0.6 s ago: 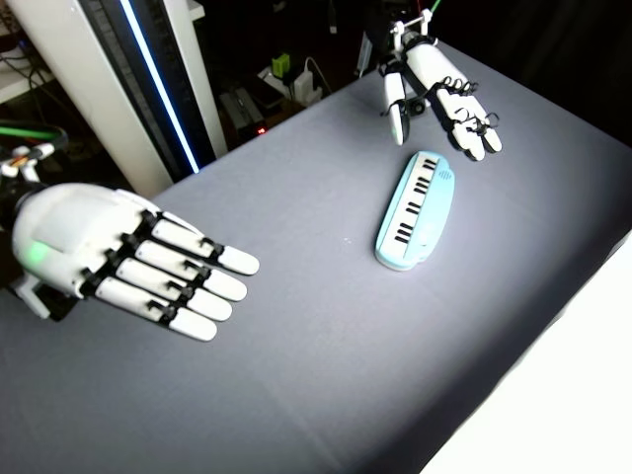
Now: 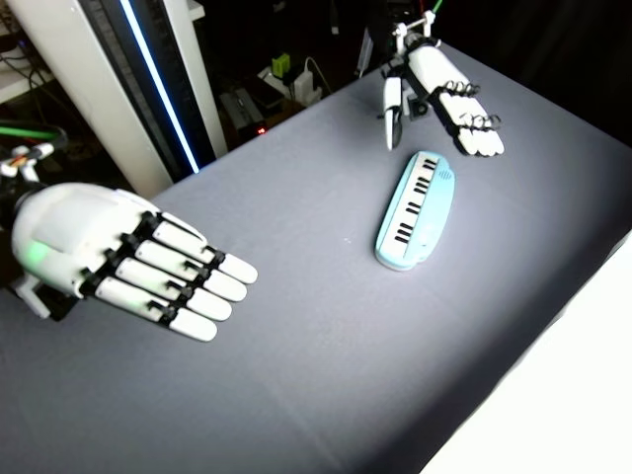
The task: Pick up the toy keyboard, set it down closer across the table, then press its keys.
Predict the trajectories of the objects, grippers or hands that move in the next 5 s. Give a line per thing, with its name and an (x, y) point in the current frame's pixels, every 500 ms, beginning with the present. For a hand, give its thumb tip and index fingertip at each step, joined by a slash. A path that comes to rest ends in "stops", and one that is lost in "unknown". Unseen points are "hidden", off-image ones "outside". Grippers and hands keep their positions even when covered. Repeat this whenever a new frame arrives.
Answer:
light blue toy keyboard: (416, 210) (416, 210) (416, 210) (408, 215) (366, 239) (325, 263) (292, 283) stops
left robot hand: (205, 243)/(254, 276) (204, 243)/(252, 278) (203, 243)/(250, 279) (202, 240)/(249, 277) (202, 225)/(248, 260) (202, 210)/(247, 242) (203, 197)/(249, 226) (210, 191)/(262, 217) (227, 206)/(283, 238) (231, 214)/(287, 246) (232, 221)/(288, 254)
right robot hand: (391, 148)/(472, 152) (389, 164)/(464, 181) (387, 180)/(457, 210) (378, 196)/(440, 238) (345, 215)/(387, 265) (311, 233)/(334, 292) (295, 240)/(309, 303) (349, 201)/(391, 252) (391, 158)/(457, 186) (401, 146)/(468, 160) (411, 136)/(479, 138)

